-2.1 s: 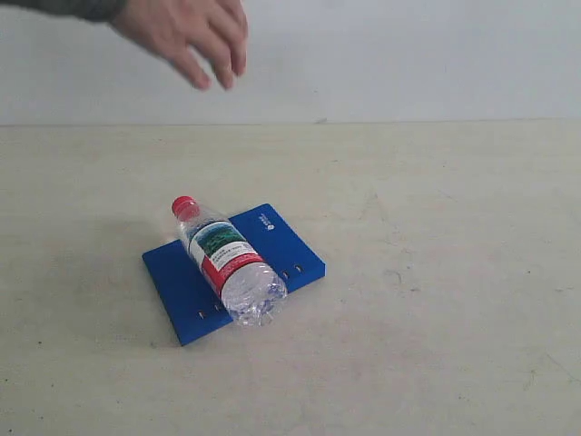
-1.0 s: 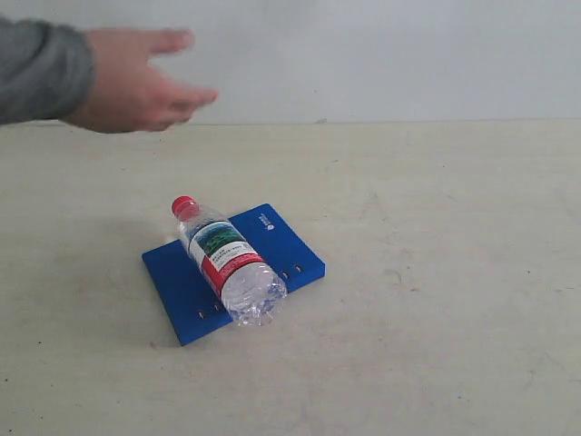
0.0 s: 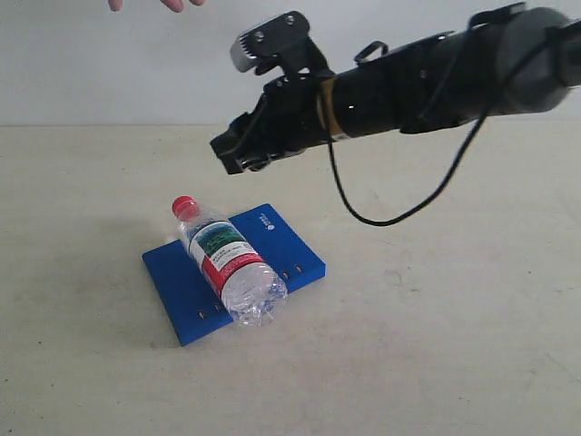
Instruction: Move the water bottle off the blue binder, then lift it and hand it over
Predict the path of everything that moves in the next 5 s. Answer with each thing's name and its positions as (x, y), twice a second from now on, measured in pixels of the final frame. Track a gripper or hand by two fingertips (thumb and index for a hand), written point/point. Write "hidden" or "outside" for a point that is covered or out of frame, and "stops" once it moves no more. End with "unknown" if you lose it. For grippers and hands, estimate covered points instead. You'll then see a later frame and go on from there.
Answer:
clear water bottle with red cap: (229, 261) (228, 261) (198, 288) (153, 329) hidden hidden hidden hidden hidden hidden hidden
human hand: (115, 8)/(178, 9) (89, 21)/(164, 23) (59, 13)/(145, 18) (48, 12)/(137, 16) (49, 7)/(138, 10) (51, 2)/(139, 4) outside outside outside outside outside
robot's right gripper: (216, 149)/(245, 129) (168, 150)/(206, 136) (135, 225)/(171, 218) (166, 200)/(191, 193) (206, 79)/(207, 79) outside outside outside outside outside outside

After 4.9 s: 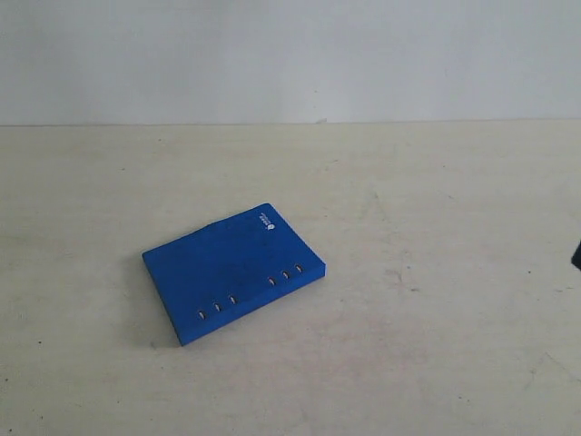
clear water bottle with red cap: hidden hidden hidden hidden hidden (121, 183) (102, 174) (66, 187) (44, 195) stops
robot's left gripper: outside outside outside outside outside (42, 97)/(66, 89) (10, 100)/(40, 100) (9, 97)/(41, 101) outside/(7, 66) outside (77, 340)/(113, 324)
robot's right gripper: outside (578, 241)/(578, 241) (577, 243)/(577, 243) (577, 243)/(577, 243) outside outside outside (570, 258)/(570, 258) (571, 256)/(571, 256) (518, 306)/(518, 306) (395, 230)/(408, 251)

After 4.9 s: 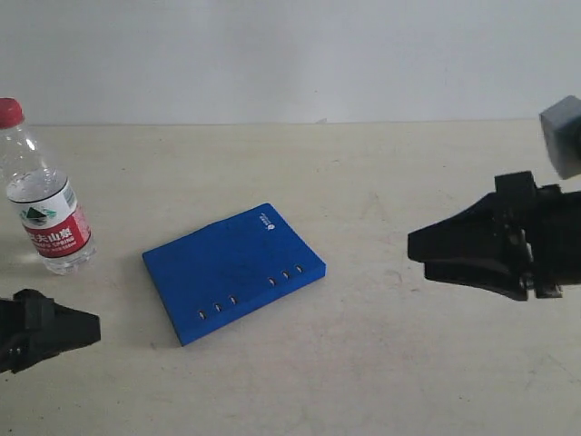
blue ring binder: (231, 270) (231, 270) (225, 271) (214, 267) (202, 263) (189, 277) (182, 285) (182, 285) (207, 278) (223, 257) (217, 260)
robot's left gripper: (57, 339)/(96, 326) (90, 321)/(123, 300) (105, 366)/(138, 347) (118, 295)/(149, 281) (127, 298)/(157, 284) (133, 295)/(162, 280) (106, 301)/(137, 289) (75, 328)/(124, 312) (156, 323)/(184, 305) (190, 296)/(192, 294) (189, 295)/(191, 294)
robot's right gripper: (409, 246)/(425, 266) (347, 204)/(378, 211) (288, 218)/(319, 231) (269, 253)/(287, 269) (264, 254)/(275, 264) (257, 268)/(258, 268) (305, 233)/(305, 233) (255, 252)/(278, 264) (261, 245)/(286, 260) (261, 244)/(280, 259) (276, 245)/(280, 248)

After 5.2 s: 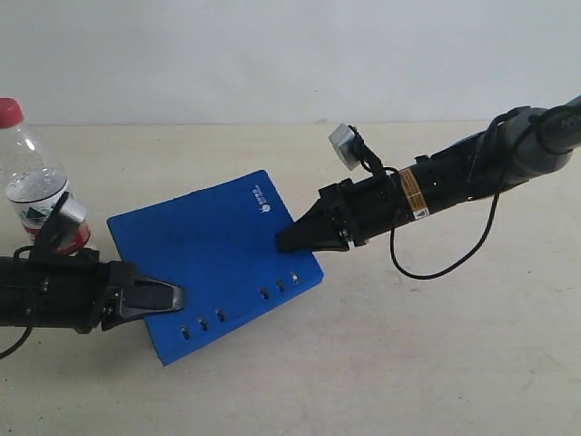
blue ring binder: (215, 261) (217, 267) (283, 327) (292, 306) (290, 319) (290, 319) (290, 319) (286, 318) (256, 312) (225, 306) (230, 285)
robot's left gripper: (180, 303)/(182, 302) (172, 308)/(175, 307) (252, 392)/(254, 395) (265, 349)/(267, 351) (184, 320)/(221, 325) (184, 397)/(219, 393) (207, 346)/(239, 341) (212, 338)/(244, 333) (222, 336)/(252, 331) (141, 272)/(178, 265) (145, 336)/(180, 315)
robot's right gripper: (279, 245)/(280, 246) (360, 194)/(360, 194) (377, 140)/(377, 140) (387, 135)/(387, 136) (356, 144)/(357, 144) (387, 204)/(406, 225) (371, 282)/(394, 302) (350, 278)/(370, 311) (299, 330)/(318, 352) (304, 334)/(304, 334) (325, 283)/(326, 283)

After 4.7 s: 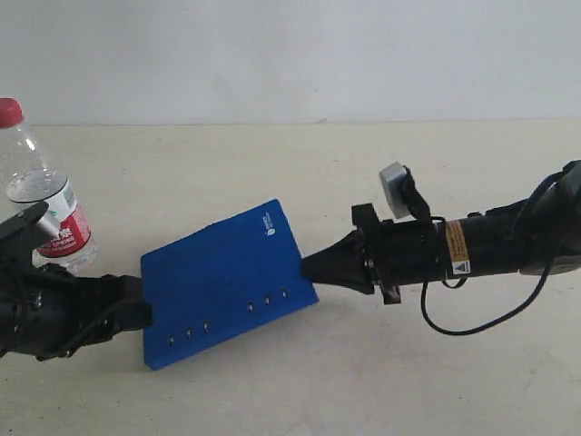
blue ring binder: (223, 282) (236, 288) (236, 288) (239, 286) (242, 283) (244, 283) (244, 272) (263, 266) (296, 267) (332, 249) (373, 232)
robot's left gripper: (112, 326)/(152, 312) (129, 336)/(166, 315) (149, 328)/(185, 310) (165, 326)/(200, 310) (173, 323)/(206, 308) (176, 323)/(209, 308) (171, 320)/(204, 308) (185, 306)/(209, 301) (217, 306)/(221, 307) (169, 279)/(196, 276) (165, 274)/(168, 273)
robot's right gripper: (300, 270)/(300, 270) (337, 310)/(338, 310) (309, 246)/(330, 260) (268, 276)/(291, 293) (286, 250)/(311, 262) (302, 252)/(330, 264) (289, 267)/(311, 286) (292, 242)/(302, 249) (296, 234)/(296, 234) (347, 208)/(347, 208) (389, 193)/(390, 193)

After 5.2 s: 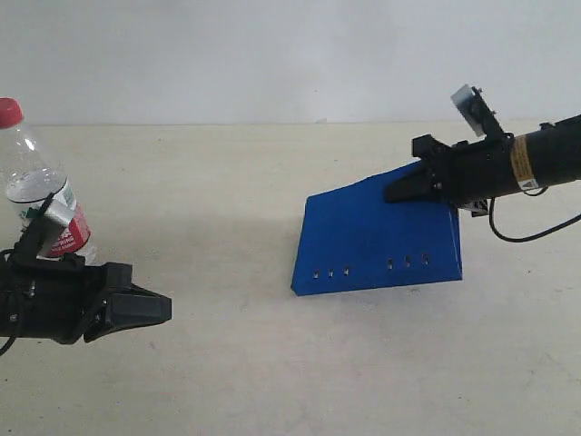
blue ring binder: (381, 232) (330, 236) (331, 248) (331, 253) (322, 257) (298, 275) (270, 299) (239, 315) (207, 332) stops
robot's left gripper: (168, 309)/(170, 308) (188, 299)/(190, 298) (188, 298)/(190, 297) (190, 297)/(191, 296) (188, 299)/(189, 298) (188, 298)/(189, 298) (156, 315)/(159, 314) (151, 326)/(154, 325) (118, 357)/(131, 355) (117, 346)/(157, 330) (135, 341)/(171, 324)
robot's right gripper: (385, 196)/(385, 197) (329, 211)/(364, 208) (353, 185)/(382, 175) (353, 209)/(354, 209) (379, 204)/(379, 204) (358, 251)/(358, 251) (323, 290)/(323, 290) (304, 278)/(306, 277) (272, 284)/(304, 277) (253, 299)/(285, 309) (243, 297)/(273, 311)

